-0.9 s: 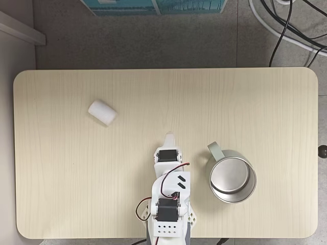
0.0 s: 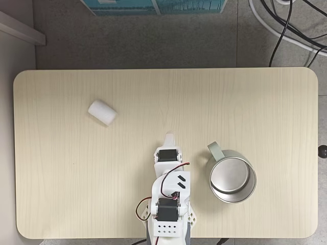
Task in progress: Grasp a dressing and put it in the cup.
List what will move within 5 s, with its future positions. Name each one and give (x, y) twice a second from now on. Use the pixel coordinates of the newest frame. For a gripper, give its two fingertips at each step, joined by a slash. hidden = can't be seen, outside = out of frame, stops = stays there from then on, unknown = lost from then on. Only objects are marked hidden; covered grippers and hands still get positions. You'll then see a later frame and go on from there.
white gauze roll: (103, 113) (103, 113) (103, 113) (103, 113) hidden hidden hidden (96, 116) (135, 127) (214, 150) (239, 182)
white robot gripper: (170, 134)/(170, 131) (164, 133)/(161, 131) (129, 127)/(135, 122) (103, 122)/(116, 114) (101, 120)/(113, 110) (100, 117)/(110, 106) (98, 115)/(107, 106) (94, 117)/(101, 110) (133, 128)/(135, 123) (212, 151)/(215, 147) (237, 184)/(242, 178)

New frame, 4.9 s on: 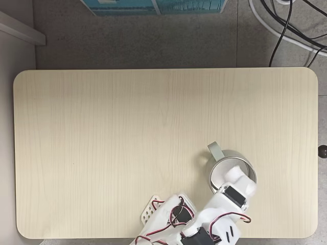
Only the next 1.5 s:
white gauze roll: (240, 181) (236, 184) (227, 180) (225, 179)
white robot gripper: (238, 183)/(243, 178) (234, 185)/(239, 180) (235, 187)/(254, 171) (235, 186)/(254, 169)

